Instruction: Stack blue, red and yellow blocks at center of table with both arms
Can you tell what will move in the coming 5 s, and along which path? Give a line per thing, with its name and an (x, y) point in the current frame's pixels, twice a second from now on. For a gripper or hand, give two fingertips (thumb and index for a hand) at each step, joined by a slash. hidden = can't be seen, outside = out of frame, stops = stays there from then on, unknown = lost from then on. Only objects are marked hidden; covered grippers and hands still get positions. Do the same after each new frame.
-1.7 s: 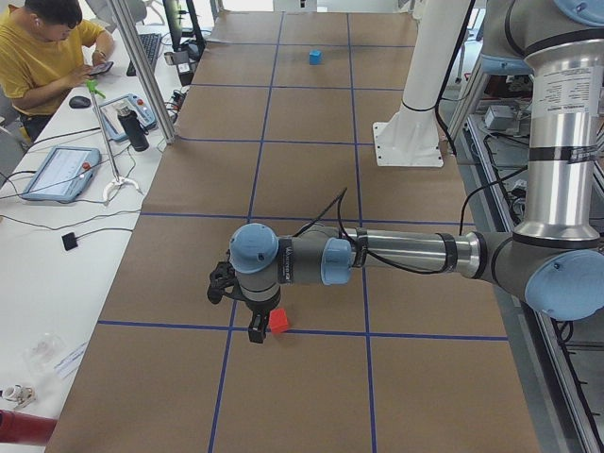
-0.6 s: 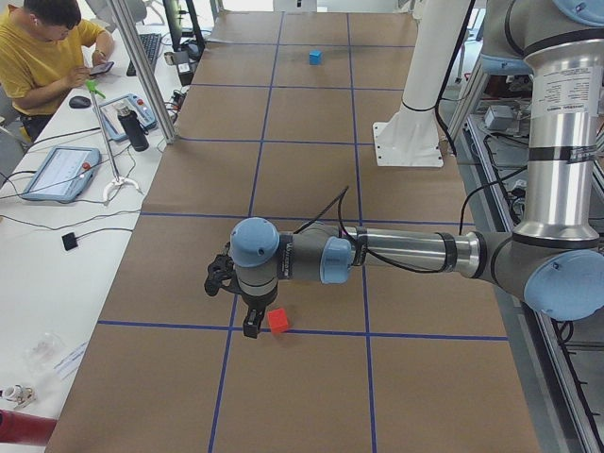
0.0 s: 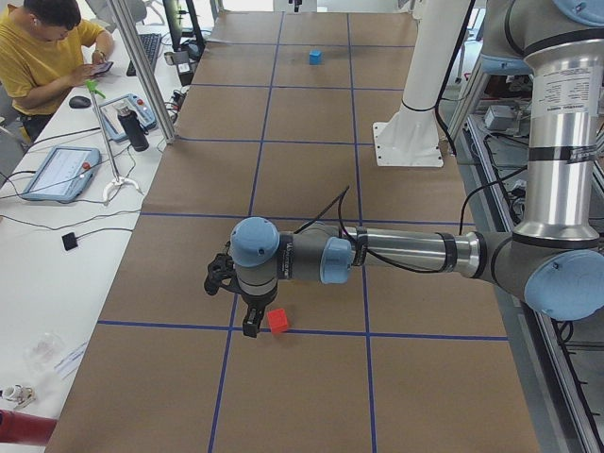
blue block: (315, 58) (315, 58) (315, 58) (315, 58) (315, 58) (310, 61) (300, 68) (290, 75) (284, 91) (280, 118) (281, 129)
robot's right gripper: (297, 15)/(291, 7) (300, 26)/(298, 19) (305, 46)/(304, 38) (310, 60)/(309, 50) (313, 60)/(312, 50) (316, 63)/(314, 54) (313, 66)/(311, 60) (294, 77)/(293, 72) (282, 98)/(282, 92) (279, 124)/(280, 117) (285, 137)/(286, 130)

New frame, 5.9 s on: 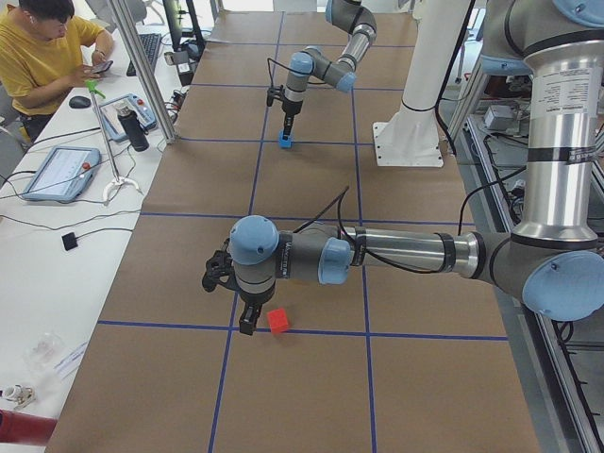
red block: (277, 321) (277, 321) (277, 321) (277, 321) (277, 321) (277, 321) (277, 321) (277, 321) (277, 322) (274, 316) (267, 302)
robot's left gripper: (252, 327)/(264, 293) (251, 326)/(263, 292) (215, 293)/(234, 263) (217, 273)/(233, 245) (253, 306)/(257, 274) (262, 331)/(264, 300) (266, 330)/(269, 301) (272, 336)/(274, 307) (275, 334)/(276, 306) (280, 333)/(281, 310) (273, 315)/(275, 299)
robot's right gripper: (284, 140)/(285, 131) (275, 129)/(276, 116) (260, 97)/(260, 85) (258, 62)/(255, 52) (267, 38)/(262, 30) (280, 21)/(274, 14) (284, 20)/(277, 13) (284, 20)/(277, 13) (288, 21)/(282, 14) stops

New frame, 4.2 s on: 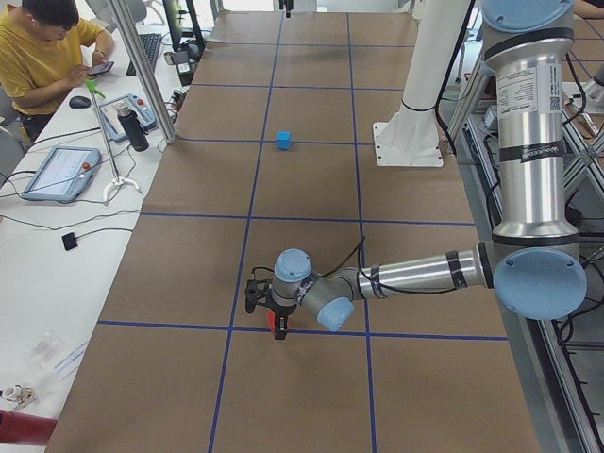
red block: (277, 322) (272, 312) (260, 290) (242, 258) (238, 211) (236, 163) (260, 143) (284, 124) (283, 125) stops
robot's left gripper: (277, 335)/(278, 307) (279, 327)/(280, 310) (268, 305)/(270, 289) (247, 271)/(251, 256) (227, 221)/(232, 208) (240, 170)/(243, 159) (267, 137)/(269, 127) (287, 131)/(290, 123) (287, 134)/(290, 126) (286, 134)/(289, 127) (281, 136)/(284, 128)
robot's right gripper: (289, 21)/(282, 13) (289, 20)/(282, 13) (291, 21)/(284, 14) (294, 20)/(288, 13) (297, 18)/(292, 10) (306, 13)/(303, 5) stops

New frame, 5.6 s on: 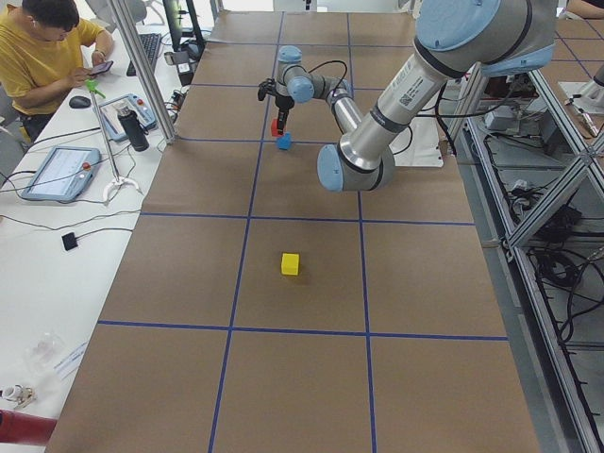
robot's left gripper: (281, 135)/(283, 127) (282, 137)/(285, 129) (283, 136)/(286, 128) (283, 138)/(286, 128) (281, 135)/(286, 120) (274, 143)/(282, 127) (259, 202)/(271, 185) (256, 255)/(272, 236) (261, 266)/(274, 244) (271, 272)/(281, 249) (279, 269)/(287, 246)

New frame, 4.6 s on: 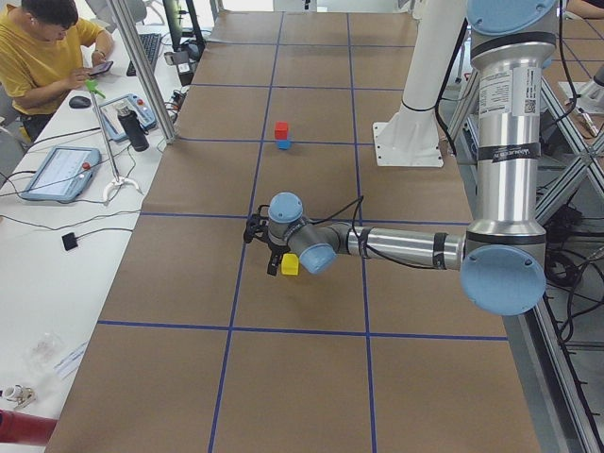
yellow block: (290, 264) (290, 258) (290, 251) (290, 245) (278, 198) (276, 158) (283, 130) (287, 117) stops
hand on the left: (92, 69)/(94, 76) (92, 69)/(94, 76) (92, 68)/(94, 76) (92, 68)/(93, 76) (93, 67)/(93, 76) (93, 67)/(93, 76) (93, 66)/(93, 76) (91, 68)/(93, 76) (91, 69)/(93, 76) (90, 73)/(91, 78) (79, 92)/(83, 87)
robot's left gripper: (274, 271)/(283, 248) (280, 271)/(287, 248) (283, 270)/(288, 255) (282, 254)/(286, 241) (266, 205)/(271, 194) (271, 158)/(274, 148) (279, 130)/(280, 121) (283, 125)/(283, 116) (282, 125)/(282, 117) (279, 125)/(280, 117) (278, 127)/(278, 119)

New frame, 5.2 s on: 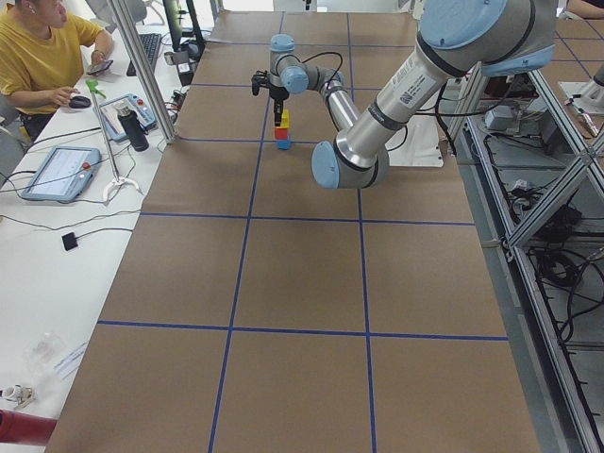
hand on the left: (75, 99)/(80, 91) (78, 101)/(84, 94) (81, 103)/(88, 97) (83, 104)/(91, 98) (83, 104)/(90, 98) (81, 104)/(89, 97) (81, 104)/(89, 97) (81, 104)/(89, 97) (81, 104)/(89, 97) (82, 102)/(89, 96) (93, 67)/(94, 76)
robot's left gripper: (277, 127)/(278, 118) (276, 127)/(277, 119) (274, 128)/(275, 120) (275, 128)/(275, 119) (275, 128)/(276, 118) (274, 123)/(276, 107) (270, 127)/(274, 110) (267, 172)/(276, 154) (267, 256)/(277, 233) (277, 308)/(280, 276) (294, 319)/(297, 284)

